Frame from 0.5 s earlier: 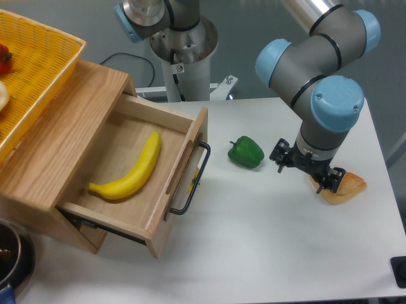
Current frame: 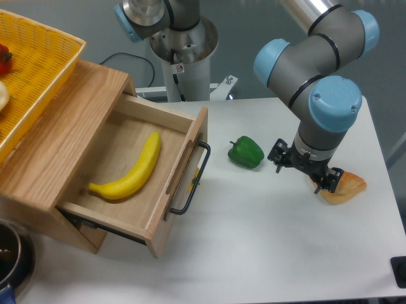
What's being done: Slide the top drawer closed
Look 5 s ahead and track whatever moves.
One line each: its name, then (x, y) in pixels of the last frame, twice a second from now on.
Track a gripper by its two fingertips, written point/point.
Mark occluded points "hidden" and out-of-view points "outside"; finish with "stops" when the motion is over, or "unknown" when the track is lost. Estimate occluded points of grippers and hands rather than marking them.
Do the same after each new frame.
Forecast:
wooden drawer with black handle: (137, 172) (137, 172) (137, 172) (137, 172) (137, 172) (137, 172) (131, 170) (117, 165) (101, 160) (79, 151) (63, 146)
yellow banana: (131, 173) (131, 173) (131, 173) (131, 173) (131, 173) (131, 173) (126, 170) (113, 166) (100, 161) (83, 154) hidden
gripper: (316, 189)/(281, 171) (296, 188)/(271, 177) (268, 185)/(260, 182) (232, 182)/(223, 179) (217, 181)/(211, 179) (209, 182)/(204, 180) (200, 181)/(195, 180) (185, 179)/(180, 177) (168, 174)/(162, 172) (141, 167)/(135, 165) (126, 161)/(120, 159)

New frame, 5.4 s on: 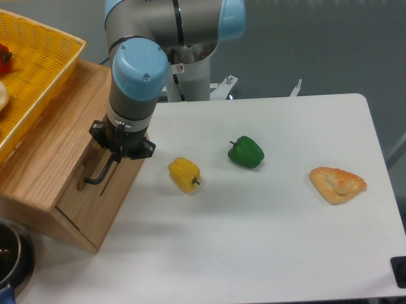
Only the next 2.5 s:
gripper: (122, 159)/(116, 157) (128, 167)/(119, 164) (178, 185)/(165, 181) (243, 202)/(227, 196) (306, 215)/(288, 208) (353, 215)/(316, 197)

